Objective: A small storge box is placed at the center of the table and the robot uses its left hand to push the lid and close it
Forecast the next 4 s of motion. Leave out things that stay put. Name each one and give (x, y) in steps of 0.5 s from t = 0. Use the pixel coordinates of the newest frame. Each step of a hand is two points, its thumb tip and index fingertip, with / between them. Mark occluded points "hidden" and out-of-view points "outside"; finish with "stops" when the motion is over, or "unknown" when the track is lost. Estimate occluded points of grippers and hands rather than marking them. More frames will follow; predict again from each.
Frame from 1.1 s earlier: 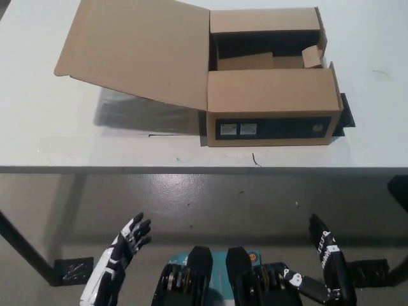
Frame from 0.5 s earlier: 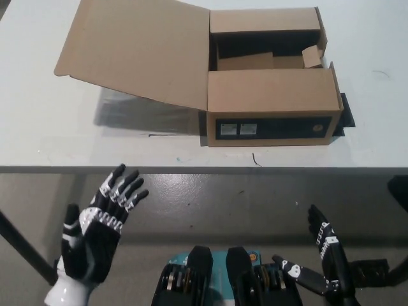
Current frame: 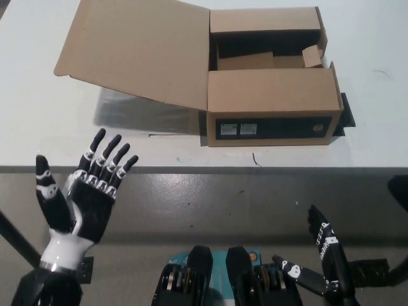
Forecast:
brown cardboard box lid: (140, 50) (140, 50) (140, 50) (138, 47) (176, 40) (249, 42) (281, 48) (282, 53) (282, 55)
left robot hand: (41, 157)/(103, 130) (38, 122)/(102, 106) (55, 97)/(119, 84) (80, 62)/(136, 58) (97, 19)/(156, 17) (165, 0)/(209, 12) (223, 7)/(254, 18) (252, 20)/(281, 16) (231, 23)/(269, 8)
right robot hand: (274, 258)/(313, 206) (274, 253)/(314, 201) (274, 249)/(314, 198) (273, 247)/(314, 195) (272, 246)/(313, 194) (271, 244)/(312, 192) (271, 243)/(312, 190) stops

